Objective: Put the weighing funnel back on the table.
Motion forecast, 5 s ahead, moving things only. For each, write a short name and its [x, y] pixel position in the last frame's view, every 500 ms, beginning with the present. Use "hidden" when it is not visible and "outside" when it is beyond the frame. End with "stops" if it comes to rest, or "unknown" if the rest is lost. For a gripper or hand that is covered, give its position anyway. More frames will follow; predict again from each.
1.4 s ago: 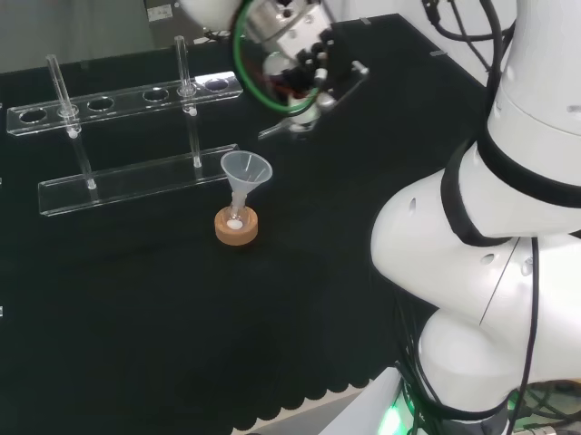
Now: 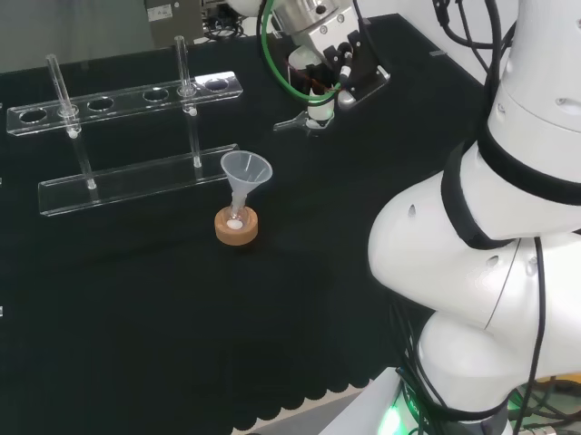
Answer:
glass weighing funnel: [306, 121] [306, 131] [305, 141] [302, 151] [297, 160] [291, 169] [286, 176] [281, 179] stops
robot's hand: [319, 118] [321, 127] [320, 139] [313, 147] [308, 157] [302, 170] [296, 176] [292, 177] [290, 179] stops

